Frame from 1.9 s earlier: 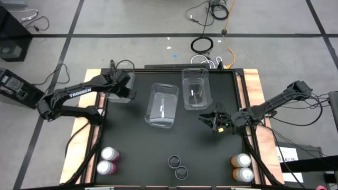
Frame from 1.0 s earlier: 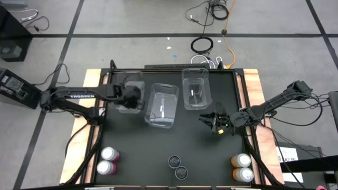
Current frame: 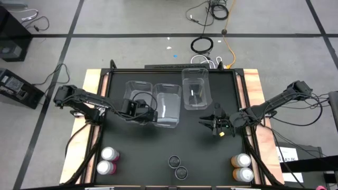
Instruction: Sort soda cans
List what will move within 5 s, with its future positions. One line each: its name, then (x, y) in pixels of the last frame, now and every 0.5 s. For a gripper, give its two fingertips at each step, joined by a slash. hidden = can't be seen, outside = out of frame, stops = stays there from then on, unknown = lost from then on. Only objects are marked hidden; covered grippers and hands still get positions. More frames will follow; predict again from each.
robot's left gripper: (147, 118)/(150, 118) (146, 118)/(149, 118) (146, 115)/(149, 115) (145, 107)/(148, 108) (153, 95)/(154, 99) (136, 95)/(136, 100) (139, 106)/(139, 110) stops
robot's right gripper: (199, 122)/(199, 118) (199, 122)/(199, 118) (199, 122)/(199, 118) (199, 122)/(199, 118) (198, 120)/(199, 117) (198, 114)/(199, 111) (203, 105)/(205, 102) (210, 106)/(212, 105) (214, 113)/(216, 112) (214, 116)/(216, 115) (217, 121)/(218, 120)

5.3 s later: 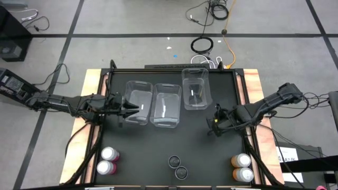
clear plastic bin: (196, 89) (196, 89) (197, 89) (197, 90) (198, 90) (201, 100) (201, 109) stops
robot's right gripper: (216, 115)/(217, 114) (208, 98)/(213, 97) (206, 88)/(211, 87) (206, 91)/(210, 91) (210, 90)/(210, 90) (213, 102)/(213, 102) (213, 112)/(213, 112) (212, 112)/(213, 112) (212, 111)/(215, 111) (213, 100)/(217, 100) (218, 111)/(221, 109)

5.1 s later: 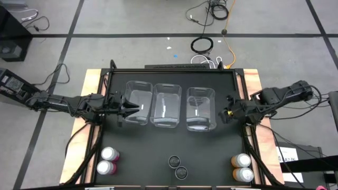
robot's right gripper: (218, 116)/(221, 114) (228, 137)/(232, 135) (239, 154)/(243, 152) (239, 156)/(245, 153) (243, 159)/(253, 153) (240, 163)/(249, 158) (241, 160)/(250, 155) (240, 165)/(248, 159) (240, 166)/(249, 159) (237, 164)/(248, 155) (237, 163)/(248, 154)

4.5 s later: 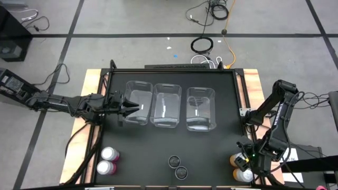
orange can with white top: (239, 160) (239, 160) (239, 159) (240, 159) (240, 159) (240, 159) (240, 159) (240, 158) (242, 157) (242, 151) (229, 139)
robot's right gripper: (237, 164)/(248, 155) (237, 163)/(248, 154) (237, 166)/(248, 157) (239, 163)/(251, 154) (237, 164)/(249, 155) (236, 164)/(248, 155) (236, 164)/(245, 157) (236, 163)/(245, 156) (238, 160)/(247, 154) (240, 154)/(249, 148) (230, 142)/(238, 135)

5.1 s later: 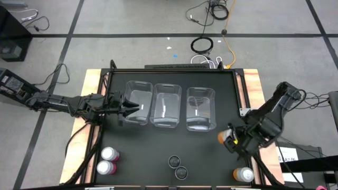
orange can with white top: (227, 136) (209, 118) (196, 108) (194, 102) stops
robot's right gripper: (227, 140)/(235, 133) (211, 120)/(218, 113) (199, 108)/(206, 101) (198, 100)/(206, 94) (190, 102)/(198, 96) (189, 102)/(198, 95) stops

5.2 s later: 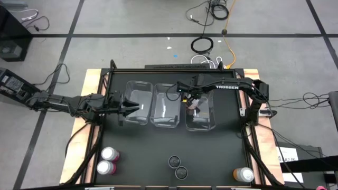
robot's right gripper: (189, 101)/(198, 93) (189, 101)/(198, 93) (189, 98)/(199, 90) (193, 95)/(204, 87) (200, 108)/(212, 100) (209, 141)/(218, 130) (232, 153)/(243, 145) (242, 164)/(253, 156) (246, 174)/(254, 160) (246, 177)/(253, 162) (249, 183)/(249, 165)

